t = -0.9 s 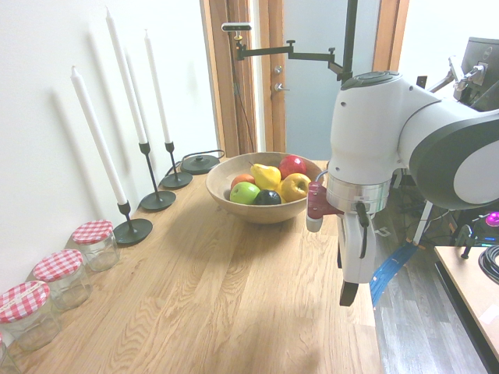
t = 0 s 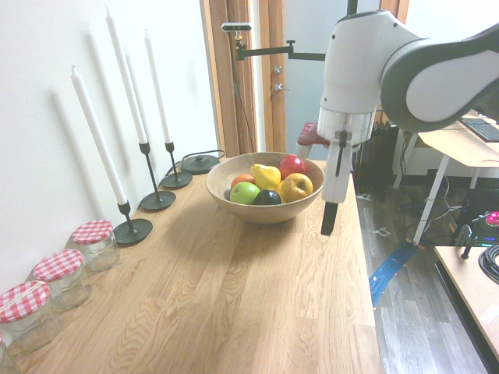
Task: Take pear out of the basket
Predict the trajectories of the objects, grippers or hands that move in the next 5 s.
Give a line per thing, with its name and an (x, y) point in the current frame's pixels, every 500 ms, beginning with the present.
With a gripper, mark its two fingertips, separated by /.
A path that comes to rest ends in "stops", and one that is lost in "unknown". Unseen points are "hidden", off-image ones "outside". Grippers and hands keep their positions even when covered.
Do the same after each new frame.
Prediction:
yellow apple: (296, 189) (296, 189) (296, 189) (296, 189) (298, 188) (298, 187) (288, 158) (278, 129) (259, 180) (239, 231) (223, 272)
gripper: (330, 206)/(326, 229) (332, 167)/(327, 182) (305, 155)/(299, 169) (301, 174)/(295, 188) (300, 183)/(294, 197) (298, 182)/(292, 196) (294, 169)/(289, 180) (276, 126)/(270, 138) (242, 181)/(234, 201) (226, 236)/(216, 260) (224, 261)/(212, 287)

